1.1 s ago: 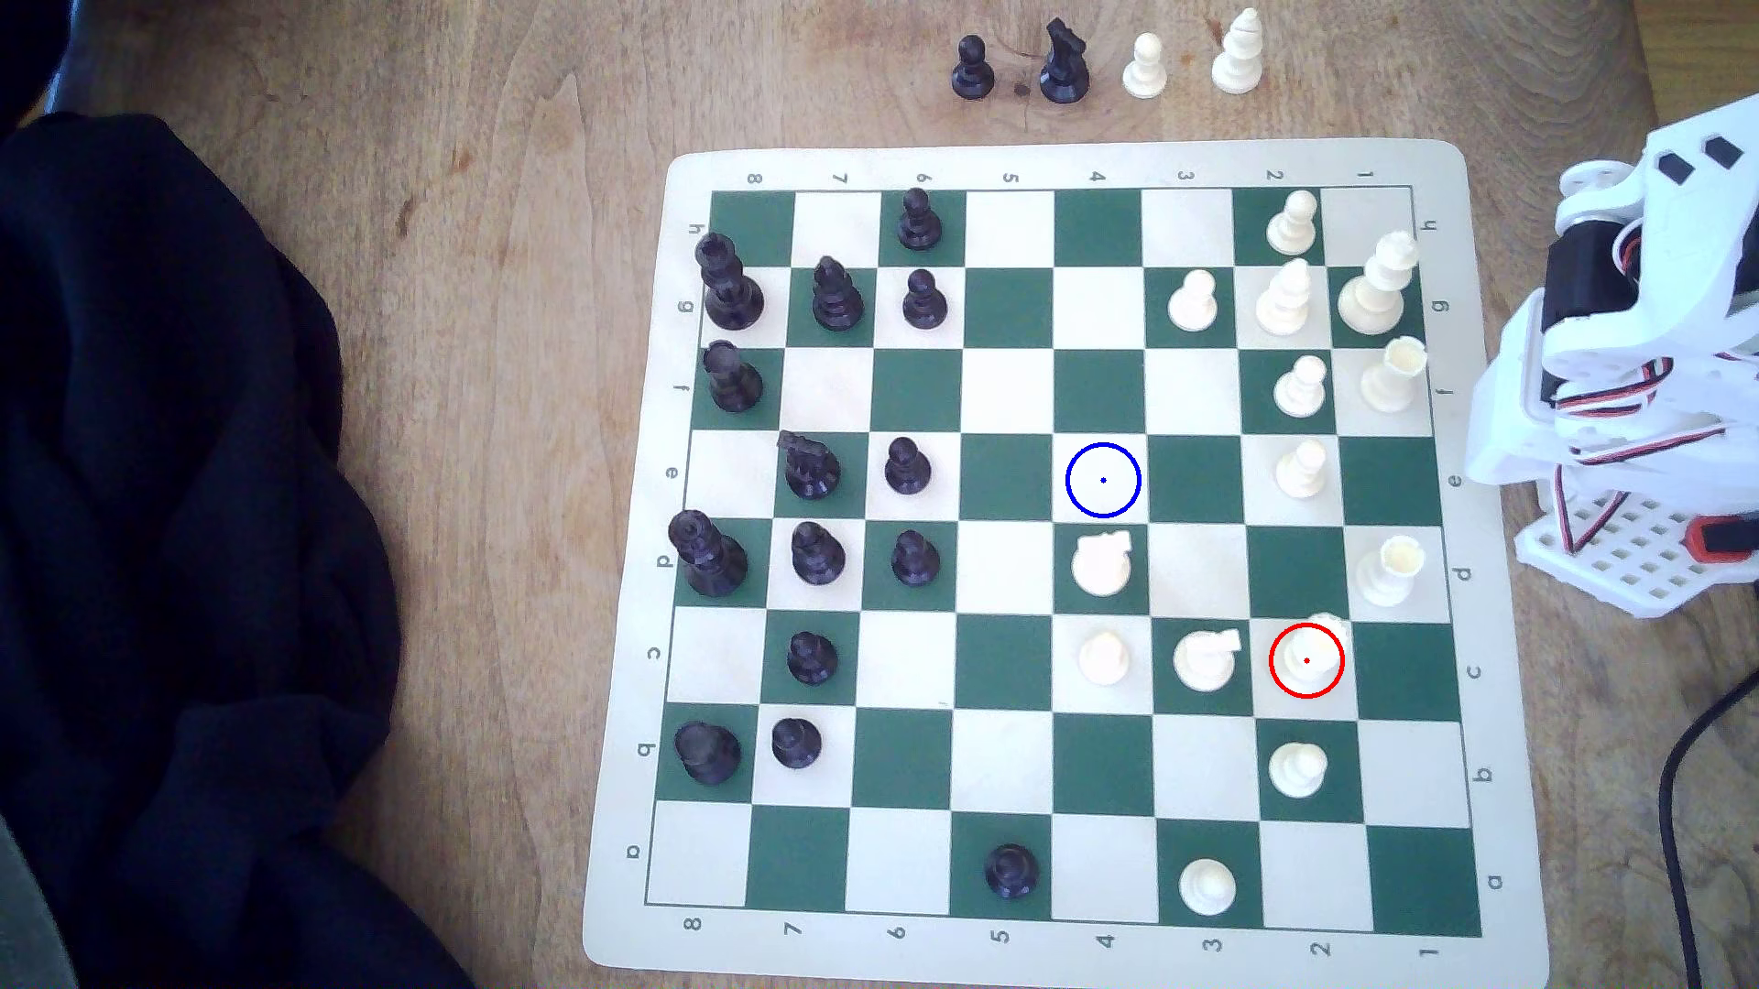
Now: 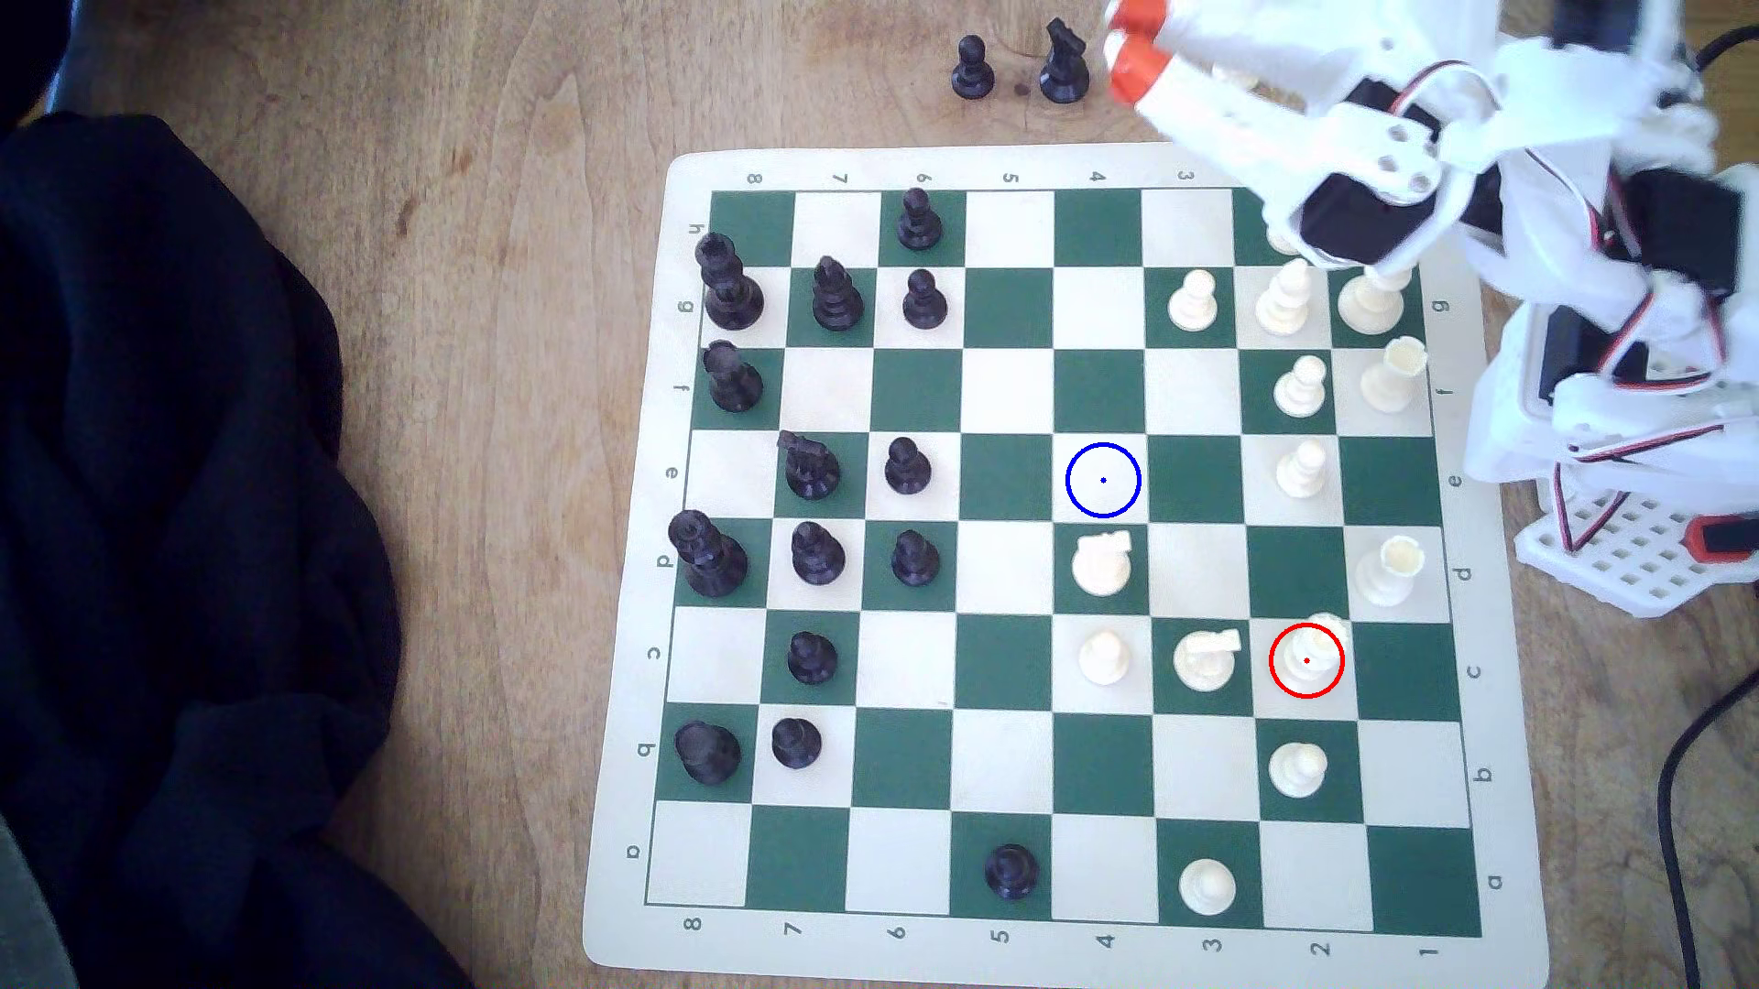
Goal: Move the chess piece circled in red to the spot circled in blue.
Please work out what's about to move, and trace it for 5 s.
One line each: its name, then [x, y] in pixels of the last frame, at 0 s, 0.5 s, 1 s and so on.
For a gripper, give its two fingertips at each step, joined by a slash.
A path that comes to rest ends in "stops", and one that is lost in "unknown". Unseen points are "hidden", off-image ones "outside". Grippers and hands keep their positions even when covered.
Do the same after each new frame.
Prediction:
white chess queen: [1311, 654] [1311, 654] [1311, 654] [1311, 654] [1311, 654] [1311, 654] hidden hidden [1240, 569] [1121, 473] [1108, 470]
gripper: [1108, 72]/[1111, 61] [1210, 438]/[1209, 437] [1390, 594]/[1349, 552] [1421, 608]/[1377, 566] [1370, 638]/[1331, 598] [1340, 642]/[1303, 602] [1336, 665]/[1309, 637] [1350, 674]/[1328, 651] [1287, 567]/[1268, 540] [1159, 489]/[1147, 462] [1119, 463]/[1109, 437]

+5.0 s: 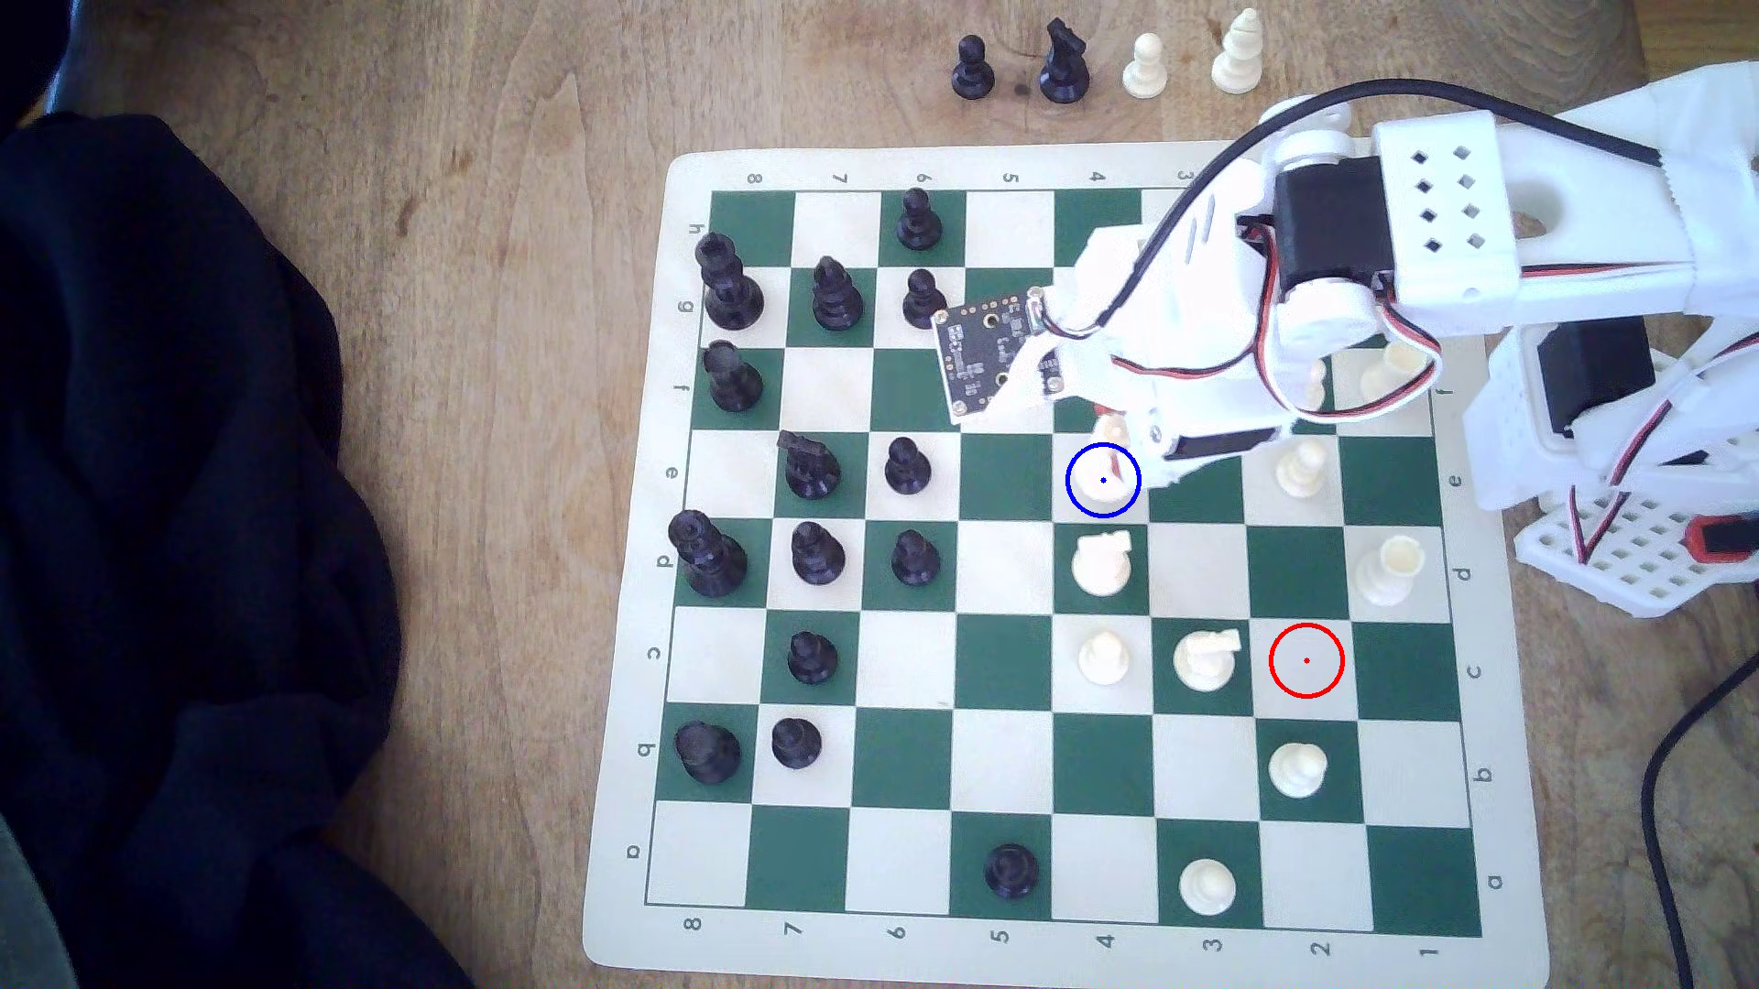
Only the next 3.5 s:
gripper: [1119, 463]/[1109, 437] [1103, 461]/[1094, 435] [1103, 473]/[1094, 448] [1101, 475]/[1092, 451] [1111, 475]/[1098, 441] [1111, 451]/[1092, 398] [1127, 397]/[1111, 337] [1074, 366]/[1070, 328]

